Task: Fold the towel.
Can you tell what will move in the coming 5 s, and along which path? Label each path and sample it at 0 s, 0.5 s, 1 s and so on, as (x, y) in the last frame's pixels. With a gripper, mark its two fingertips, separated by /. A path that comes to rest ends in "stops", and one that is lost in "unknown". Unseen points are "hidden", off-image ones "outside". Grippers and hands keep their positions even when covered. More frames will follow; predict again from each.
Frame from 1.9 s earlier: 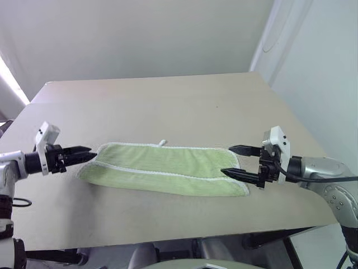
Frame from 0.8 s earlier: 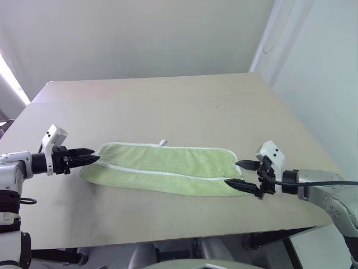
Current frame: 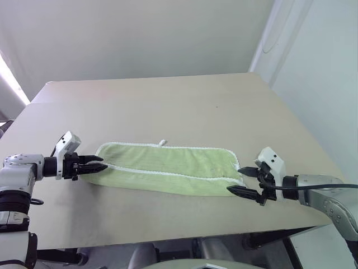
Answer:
light green towel: (164, 169) (164, 169) (163, 168) (162, 167) (163, 159) (165, 156) (165, 158) (164, 173) (166, 174) stops
left gripper: (104, 160)/(108, 166) (102, 168)/(104, 169) (101, 166)/(103, 167) (100, 164)/(102, 165) (100, 144)/(102, 145) (96, 139)/(97, 141) (90, 142)/(92, 143) (84, 165)/(86, 167) (95, 152)/(97, 154) (107, 147)/(108, 148) (105, 144)/(115, 150)
right gripper: (237, 171)/(227, 188) (237, 171)/(227, 188) (234, 170)/(227, 181) (232, 170)/(228, 174) (238, 148)/(236, 149) (245, 151)/(243, 153) (251, 160)/(249, 162) (251, 187)/(249, 189) (247, 180)/(244, 182) (240, 172)/(238, 173) (245, 164)/(233, 174)

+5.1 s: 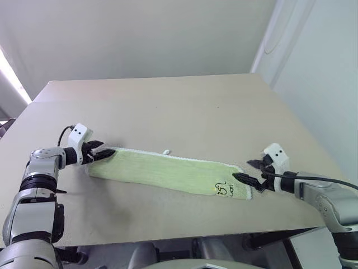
light green towel: (168, 173) (168, 173) (168, 173) (168, 173) (167, 171) (210, 168) (194, 170) (183, 171) stops
left gripper: (104, 143)/(116, 151) (115, 123)/(123, 136) (147, 149)/(149, 166) (148, 154)/(150, 172) (147, 149)/(150, 166) (145, 149)/(149, 165) (145, 148)/(150, 164) (144, 148)/(149, 164) (138, 148)/(144, 162) (131, 148)/(138, 160) (124, 155)/(132, 164)
right gripper: (247, 162)/(232, 174) (248, 171)/(246, 172) (245, 203)/(239, 196) (243, 192)/(231, 175) (235, 176)/(233, 173) (286, 164)/(283, 162) (245, 172)/(242, 170) (216, 171)/(213, 170) (217, 157)/(210, 159) (218, 144)/(208, 149) (214, 146)/(204, 155)

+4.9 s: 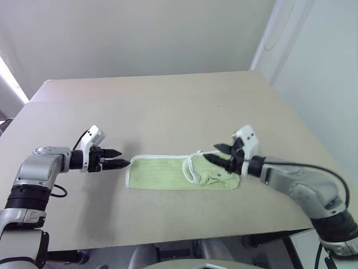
light green towel: (182, 171) (183, 171) (184, 171) (185, 172) (181, 170) (175, 166) (178, 166) (185, 167) (190, 168) stops
left gripper: (122, 154)/(131, 163) (132, 162)/(138, 168) (141, 169)/(144, 173) (147, 178)/(148, 179) (139, 171)/(141, 173) (133, 153)/(134, 154) (150, 151)/(151, 153) (176, 156)/(177, 158) (197, 160)/(197, 162) (208, 162)/(208, 164) (207, 147)/(209, 150)
right gripper: (214, 146)/(203, 155) (216, 145)/(206, 155) (219, 145)/(209, 156) (222, 147)/(211, 159) (225, 151)/(215, 163) (224, 156)/(214, 170) (223, 164)/(215, 181) (226, 168)/(218, 184) (230, 172)/(221, 187) (232, 171)/(222, 187) (232, 164)/(223, 179)

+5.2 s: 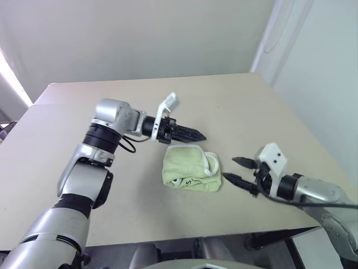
light green towel: (191, 169) (193, 169) (193, 169) (192, 170) (192, 171) (191, 170) (191, 170) (191, 170) (191, 170) (192, 165) (204, 140)
left gripper: (204, 136)/(206, 139) (166, 124)/(170, 142) (174, 141)/(178, 160) (177, 146)/(181, 166) (180, 151)/(185, 171) (170, 120)/(172, 135) (163, 152)/(162, 176) (164, 157)/(162, 183) (162, 157)/(162, 182) (158, 149)/(159, 172) (154, 141)/(159, 163)
right gripper: (232, 159)/(223, 174) (207, 143)/(197, 155) (202, 152)/(192, 164) (203, 158)/(194, 170) (205, 163)/(196, 175) (209, 153)/(198, 173) (198, 158)/(193, 185) (190, 167)/(189, 194) (191, 168)/(190, 191) (197, 168)/(196, 175) (209, 137)/(207, 142)

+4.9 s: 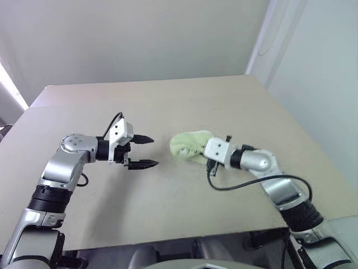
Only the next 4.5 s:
light green towel: (196, 148) (234, 109) (246, 109) (231, 127) (230, 134) stops
left gripper: (154, 141)/(159, 163) (154, 140)/(160, 161) (149, 118)/(159, 136) (156, 115)/(166, 132) (158, 120)/(166, 138) (157, 120)/(166, 138) (158, 120)/(166, 137) (160, 120)/(167, 138) (154, 121)/(163, 138) (145, 120)/(155, 136)
right gripper: (201, 144)/(199, 149) (239, 107)/(237, 112) (247, 106)/(244, 111) (229, 127)/(227, 131) (224, 141)/(222, 145) (227, 137)/(223, 145) (245, 111)/(228, 122) (244, 111)/(223, 121) (236, 122)/(220, 134) (228, 124)/(214, 136)

